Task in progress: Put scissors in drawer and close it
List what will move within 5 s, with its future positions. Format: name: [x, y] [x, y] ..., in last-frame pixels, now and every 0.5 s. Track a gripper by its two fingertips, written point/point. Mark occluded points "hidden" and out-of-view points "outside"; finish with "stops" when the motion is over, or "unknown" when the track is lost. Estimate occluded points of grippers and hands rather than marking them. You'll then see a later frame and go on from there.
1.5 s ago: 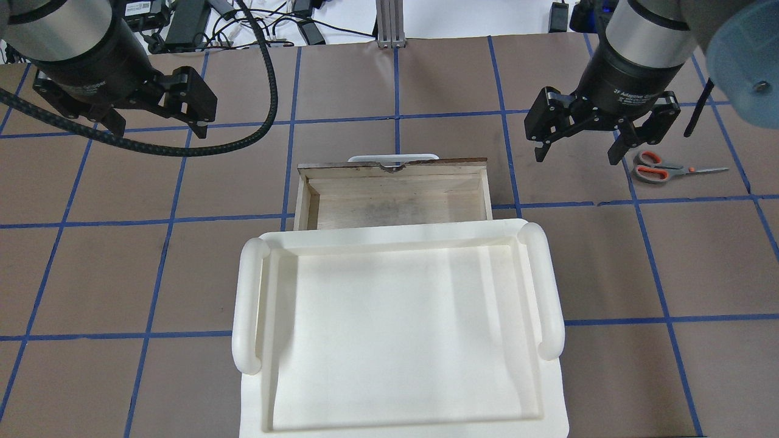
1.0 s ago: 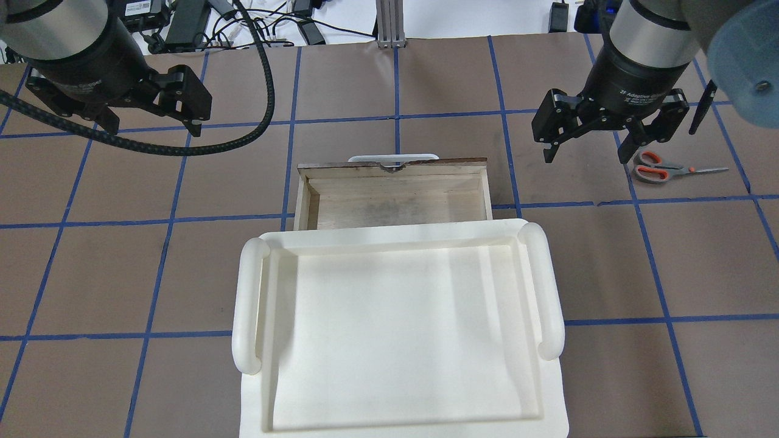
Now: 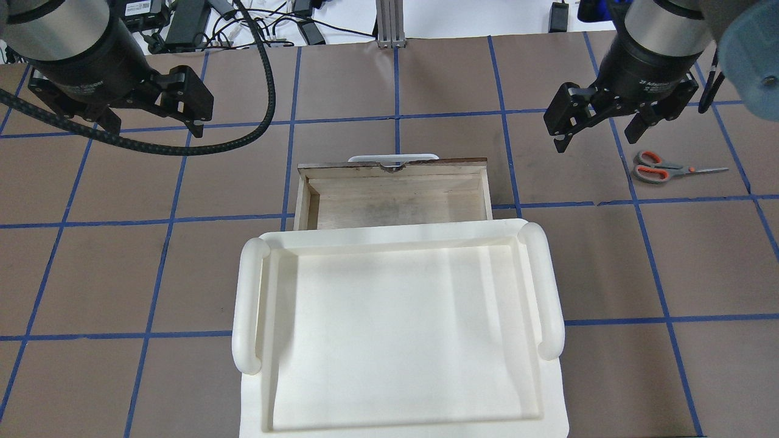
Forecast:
orange and grey scissors: [672, 169] [672, 169] [672, 169] [672, 169] [672, 169] [672, 169] [672, 169] [672, 169] [674, 171] [680, 166] [683, 147]
robot's right gripper: [560, 146]/[626, 138] [583, 142]/[645, 130] [659, 132]/[702, 103] [713, 133]/[723, 89] [726, 154]/[719, 114] [702, 172]/[692, 136] [691, 181]/[681, 147] [686, 186]/[676, 153] [687, 184]/[679, 161] [693, 175]/[689, 163] [701, 156]/[697, 143]

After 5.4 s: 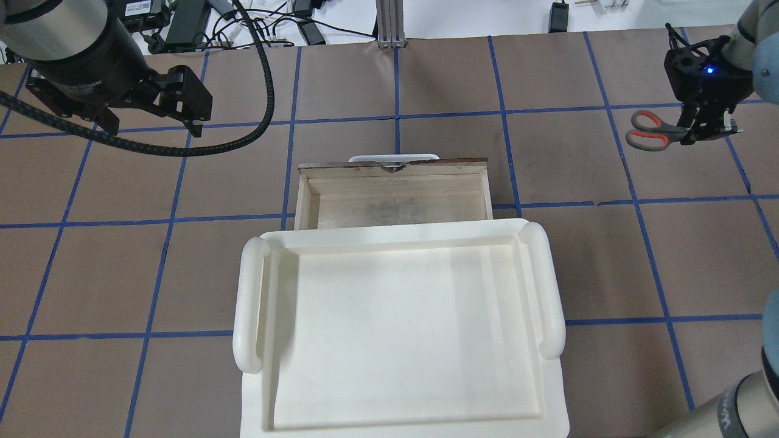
orange and grey scissors: [674, 130] [612, 127] [531, 138] [473, 168] [414, 198] [388, 211] [382, 211] [380, 219] stops
robot's right gripper: [686, 141]/[681, 127] [628, 136]/[624, 121] [533, 152]/[531, 137] [451, 188]/[451, 172] [411, 217]/[411, 201] [400, 223]/[399, 208] [393, 222]/[393, 206] [390, 223]/[390, 207] [388, 224]/[391, 193] [385, 189]/[408, 147] [389, 155]/[437, 132]

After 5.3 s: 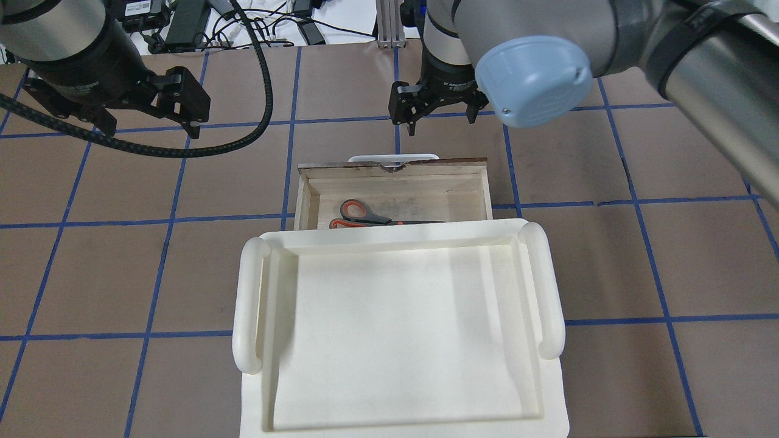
wooden drawer with white handle: [393, 202] [393, 202] [393, 202] [393, 202] [393, 202] [393, 202] [393, 202] [394, 204] [394, 212] [393, 234] [391, 254]
robot's left gripper: [116, 129]/[194, 130] [117, 129]/[194, 130] [124, 129]/[200, 128] [179, 107]/[245, 99] [266, 101]/[322, 92] [327, 114]/[377, 108] [355, 129]/[401, 126] [356, 148]/[402, 146] [356, 160]/[402, 159] [355, 179]/[403, 177] [344, 213]/[394, 211]
robot's right gripper: [413, 131]/[467, 119] [476, 102]/[536, 102] [494, 110]/[557, 111] [496, 113]/[561, 114] [497, 107]/[562, 109] [497, 108]/[563, 110] [509, 104]/[574, 107] [523, 100]/[589, 105] [522, 99]/[589, 105] [522, 100]/[590, 106] [525, 109]/[593, 114]

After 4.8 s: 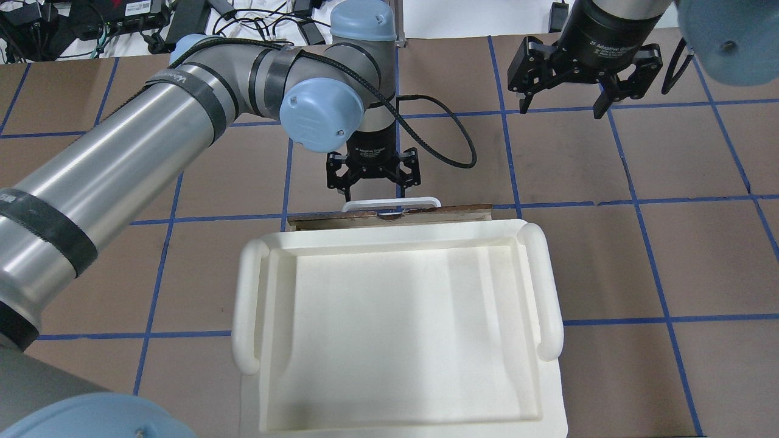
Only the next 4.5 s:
robot's left gripper: [350, 202]/[399, 200] [337, 229]/[387, 228] [343, 246]/[393, 243] [345, 242]/[395, 238] [342, 188]/[393, 183] [288, 147]/[350, 141] [184, 137]/[254, 130] [163, 120]/[231, 111] [164, 122]/[231, 116] [164, 125]/[232, 120]

